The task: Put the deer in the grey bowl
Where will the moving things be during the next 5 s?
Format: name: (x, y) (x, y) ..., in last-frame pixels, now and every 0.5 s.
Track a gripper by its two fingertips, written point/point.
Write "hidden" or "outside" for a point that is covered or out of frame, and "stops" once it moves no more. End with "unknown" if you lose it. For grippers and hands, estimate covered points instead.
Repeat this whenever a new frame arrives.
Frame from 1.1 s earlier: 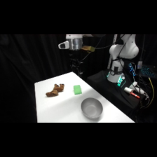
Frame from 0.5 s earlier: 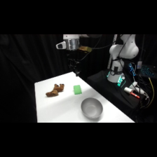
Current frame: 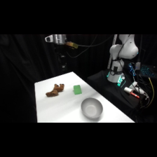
brown plush deer: (55, 90) (55, 90) (55, 90) (55, 90) (55, 90) (55, 90) (55, 91) (53, 90) (55, 88) (61, 88) (71, 88)
black robot gripper: (64, 71)/(62, 67) (54, 73)/(55, 68) (56, 79)/(55, 74) (58, 86)/(56, 82) (58, 91)/(56, 86) (58, 93)/(56, 89) (58, 93)/(56, 90) (55, 90)/(54, 88) (57, 88)/(55, 86) (63, 86)/(61, 85) (74, 86)/(71, 85)

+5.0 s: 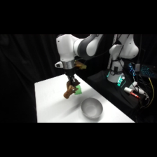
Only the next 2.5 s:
brown plush deer: (71, 88) (87, 95) (93, 100) (94, 105) (94, 108) (94, 108)
black robot gripper: (74, 86)/(71, 85) (89, 93)/(85, 91) (95, 97)/(91, 96) (97, 101)/(92, 100) (96, 102)/(89, 99) (94, 99)/(83, 93)

